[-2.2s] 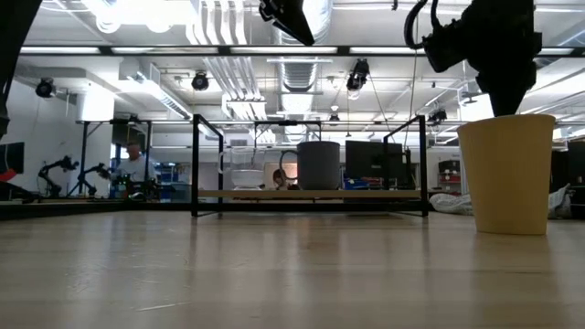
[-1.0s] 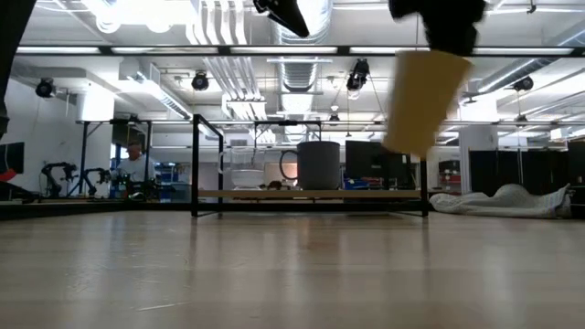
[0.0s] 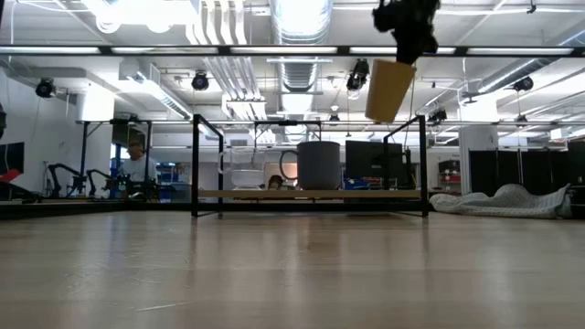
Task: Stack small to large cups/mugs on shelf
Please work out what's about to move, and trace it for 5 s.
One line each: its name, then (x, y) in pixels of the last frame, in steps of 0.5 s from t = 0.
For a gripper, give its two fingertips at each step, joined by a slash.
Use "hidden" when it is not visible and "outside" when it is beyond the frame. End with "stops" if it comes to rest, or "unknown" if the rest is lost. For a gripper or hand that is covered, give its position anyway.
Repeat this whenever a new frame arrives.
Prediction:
yellow paper cup: (388, 90) (377, 135) (368, 141) (371, 154) (368, 159) stops
robot's left gripper: outside outside outside outside outside outside outside outside (289, 2)/outside (272, 3)/(274, 1) outside
robot's right gripper: (398, 74)/(398, 74) (384, 120)/(384, 120) (376, 122)/(376, 122) (376, 135)/(376, 135) (371, 138)/(371, 138) (372, 138)/(372, 138) (369, 138)/(371, 139) (365, 139)/(367, 139) (367, 140)/(369, 140) (385, 119)/(386, 120) (413, 35)/(415, 37)

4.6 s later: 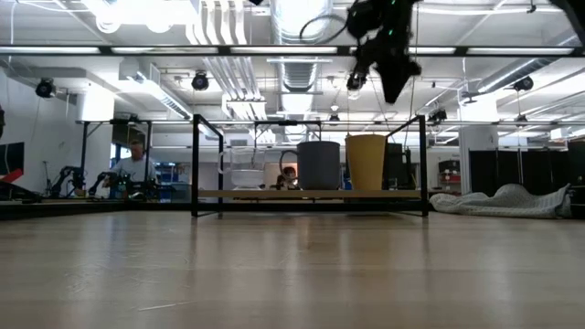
robot's left gripper: (262, 2)/outside outside (172, 27)/(173, 19) (161, 27)/(159, 15) (129, 16)/(124, 3) (141, 52)/(138, 41) (151, 82)/(148, 71) (150, 93)/(148, 84) (151, 98)/(149, 89) (151, 99)/(149, 89) (152, 93)/(149, 83)
robot's right gripper: (387, 106)/(389, 107) (425, 19)/(426, 22) outside/(443, 0) (448, 35)/(446, 41) (467, 45)/(464, 51) (465, 61)/(462, 67) (460, 70)/(458, 75) (460, 80)/(458, 85) (459, 87)/(457, 92) stops

